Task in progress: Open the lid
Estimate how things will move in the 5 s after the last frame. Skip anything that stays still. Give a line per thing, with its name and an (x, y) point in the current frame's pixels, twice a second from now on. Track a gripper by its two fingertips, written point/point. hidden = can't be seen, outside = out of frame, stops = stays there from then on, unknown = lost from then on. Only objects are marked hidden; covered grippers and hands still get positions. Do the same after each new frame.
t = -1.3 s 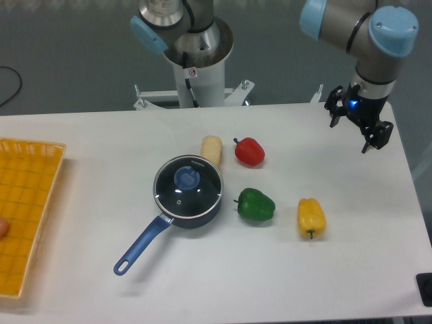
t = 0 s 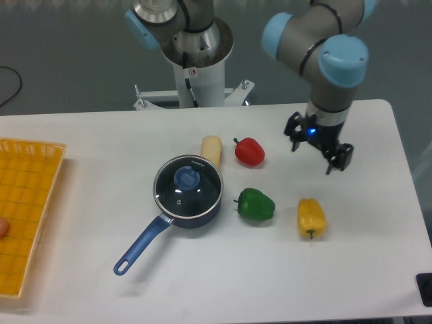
gripper: (330, 171)/(297, 150) (276, 187)/(241, 170) (224, 190)/(191, 172) (202, 190)/(171, 171) (200, 187)/(170, 168) (202, 189)/(172, 170) (205, 190)/(175, 171) (205, 190)/(176, 171) (203, 190)/(175, 172) (202, 190)/(177, 174) (201, 191)/(179, 176)

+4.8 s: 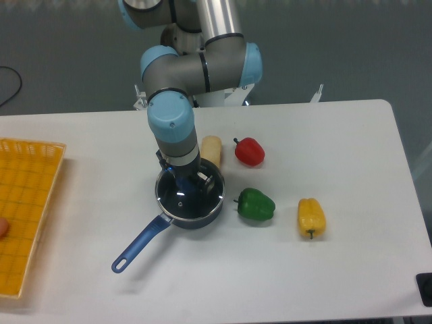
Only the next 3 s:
glass lid with blue knob: (190, 188) (193, 190) (195, 190) (199, 190) (218, 189) (237, 187) (250, 186)
gripper: (201, 190)/(179, 176) (203, 192)/(181, 178) (203, 192)/(183, 179) (205, 191)/(187, 180) (220, 192)/(201, 181) (245, 188)/(226, 175) (272, 183)/(254, 169)

